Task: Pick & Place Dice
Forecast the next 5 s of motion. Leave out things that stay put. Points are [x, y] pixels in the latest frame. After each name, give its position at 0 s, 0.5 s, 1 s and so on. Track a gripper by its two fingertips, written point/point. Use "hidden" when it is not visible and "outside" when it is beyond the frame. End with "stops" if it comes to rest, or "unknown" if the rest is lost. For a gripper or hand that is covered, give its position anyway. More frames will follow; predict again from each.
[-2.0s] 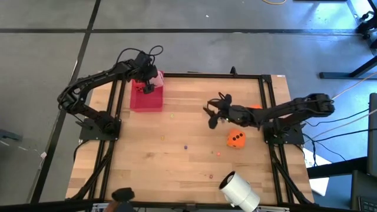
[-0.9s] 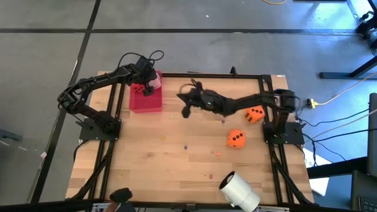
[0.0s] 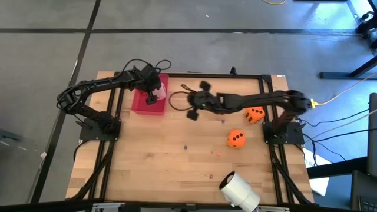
pink plastic bin: [150, 94] [156, 95] [164, 96] [172, 95] [176, 96] stops
large light pink die: [158, 91] [164, 94] [172, 95] [180, 94] [184, 96] [186, 97] [185, 95] [185, 92] stops
large red die: [144, 89] [150, 91] [157, 92] [163, 91] hidden hidden hidden hidden hidden hidden hidden
robot's left gripper: [156, 86]/[159, 99] [165, 87]/[166, 100] [173, 91]/[173, 104] [181, 90]/[181, 104] [187, 92]/[186, 106] [188, 94]/[187, 108] [189, 94]/[188, 108] [186, 88]/[186, 102] stops
robot's right gripper: [188, 97]/[188, 97] [224, 105]/[224, 105] [225, 108]/[225, 108] [225, 108]/[225, 108] [224, 109]/[224, 109] [224, 110]/[224, 110] [224, 110]/[224, 110] [212, 104]/[212, 104] [197, 98]/[197, 98] [187, 97]/[187, 97] [183, 93]/[183, 93]

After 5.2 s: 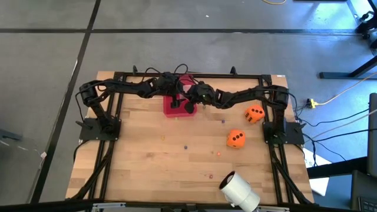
large light pink die: [187, 92] [186, 91] [186, 89] [185, 88] [184, 86] [184, 85] [184, 82] stops
robot's left gripper: [188, 89]/[188, 103] [189, 89]/[189, 103] [187, 87]/[188, 101] [192, 104]/[189, 118] [188, 99]/[187, 112] [187, 93]/[186, 105] [184, 84]/[186, 96] [188, 86]/[189, 100] [189, 88]/[190, 103] [189, 93]/[188, 107] [188, 92]/[188, 106]
robot's right gripper: [184, 94]/[184, 94] [185, 94]/[185, 94] [191, 89]/[191, 89] [214, 90]/[214, 89] [215, 94]/[215, 94] [215, 94]/[215, 94] [215, 94]/[215, 94] [217, 93]/[217, 93] [225, 101]/[230, 94] [237, 101]/[249, 92] [252, 110]/[265, 103]

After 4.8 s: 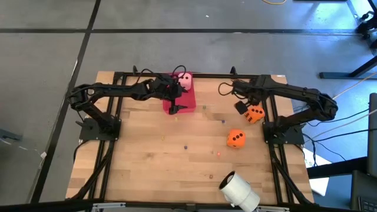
robot's right gripper: [245, 108]/[258, 99] [250, 111]/[264, 104] [254, 117]/[268, 110] [249, 116]/[260, 108] [247, 116]/[258, 108] [248, 116]/[259, 107] [253, 115]/[264, 106] [252, 111]/[262, 102] [251, 111]/[263, 104] [250, 109]/[264, 106] [250, 111]/[264, 108]

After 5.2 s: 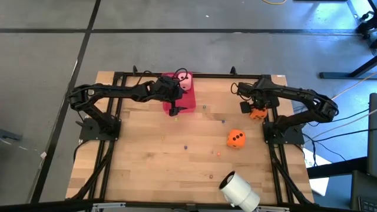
large orange die: [258, 110] [259, 110] [260, 110] [260, 110] [257, 108] [251, 105] [243, 102] [223, 98] [200, 94] [188, 94] [186, 92]
robot's left gripper: [188, 95]/[188, 109] [188, 95]/[188, 109] [188, 95]/[188, 109] [188, 95]/[188, 109] [188, 95]/[188, 109] [188, 94]/[189, 108] [189, 94]/[189, 108] [189, 94]/[189, 108] [185, 85]/[187, 100] [179, 82]/[182, 98] [178, 82]/[182, 96]
robot's right gripper: [252, 111]/[266, 108] [253, 109]/[266, 107] [255, 109]/[263, 108] [256, 109]/[261, 108] [255, 108]/[258, 107] [250, 104]/[252, 103] [243, 102]/[245, 101] [223, 94]/[225, 93] [205, 93]/[206, 92] [193, 90]/[194, 89] [190, 92]/[192, 91]

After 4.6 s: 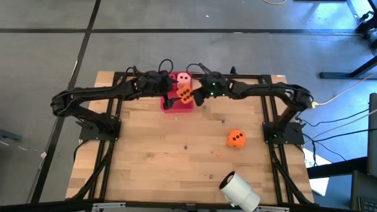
robot's right gripper: [192, 92]/[193, 91] [192, 90]/[193, 89] [192, 93]/[193, 92] [193, 92]/[195, 91] [193, 95]/[198, 92] [193, 95]/[197, 91] [204, 98]/[208, 94] [210, 105]/[214, 100] [211, 117]/[217, 105] [224, 130]/[228, 116] [234, 139]/[236, 123]

